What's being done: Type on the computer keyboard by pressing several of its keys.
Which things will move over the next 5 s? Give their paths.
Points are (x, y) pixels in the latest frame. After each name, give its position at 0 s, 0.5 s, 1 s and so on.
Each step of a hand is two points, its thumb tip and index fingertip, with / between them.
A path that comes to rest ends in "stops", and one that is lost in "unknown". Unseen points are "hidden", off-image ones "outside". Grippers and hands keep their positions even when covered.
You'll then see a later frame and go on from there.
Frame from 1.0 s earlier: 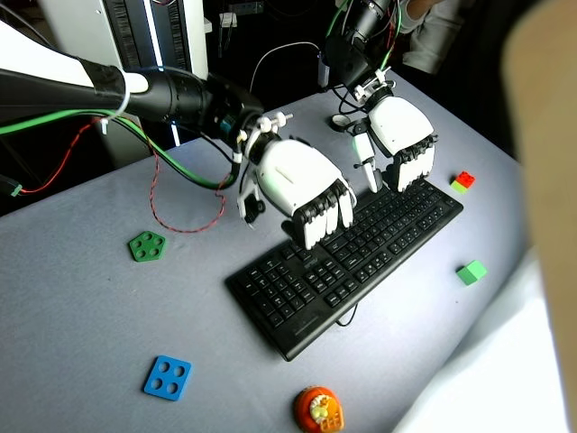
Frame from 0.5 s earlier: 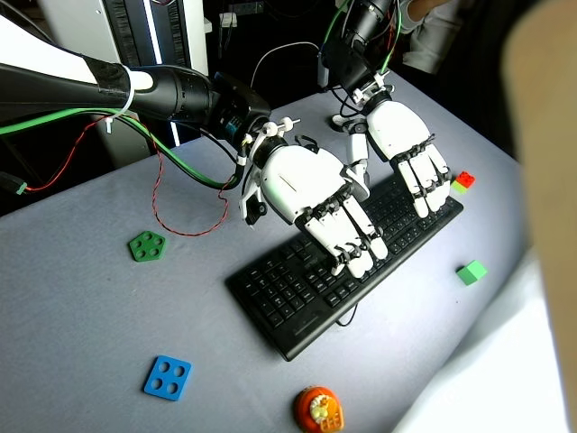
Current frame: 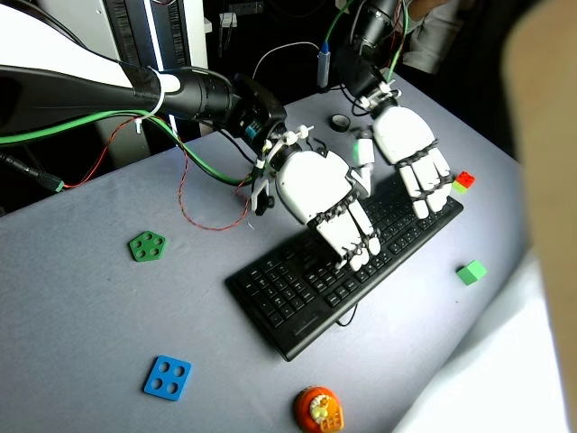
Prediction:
left white robot hand: (366, 197)/(375, 252) (371, 199)/(379, 253) (380, 197)/(378, 236) (380, 198)/(377, 233) (382, 195)/(377, 228) (383, 189)/(379, 234) (376, 186)/(372, 241) (336, 198)/(327, 257) (334, 189)/(325, 250) stops
right white robot hand: (367, 192)/(422, 216) (372, 194)/(426, 213) (373, 188)/(413, 208) (378, 188)/(411, 205) (375, 185)/(408, 206) (377, 180)/(418, 203) (375, 179)/(423, 203) (358, 191)/(405, 211) (362, 198)/(412, 218) (375, 199)/(425, 214) (375, 197)/(434, 215)

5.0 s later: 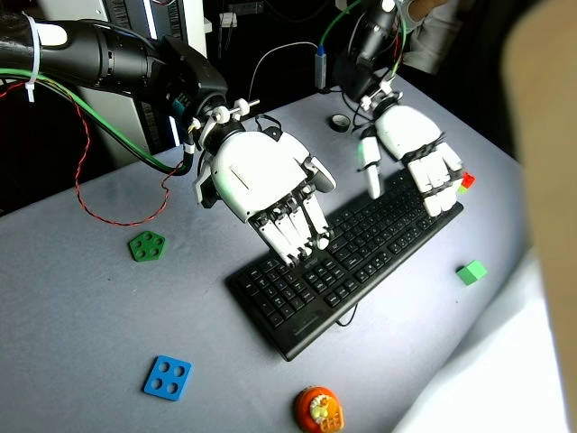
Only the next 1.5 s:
left white robot hand: (332, 188)/(323, 247) (330, 187)/(318, 244) (320, 197)/(306, 217) (316, 199)/(306, 216)
right white robot hand: (375, 197)/(434, 215) (394, 180)/(454, 198) (420, 166)/(446, 162) (426, 165)/(449, 162)

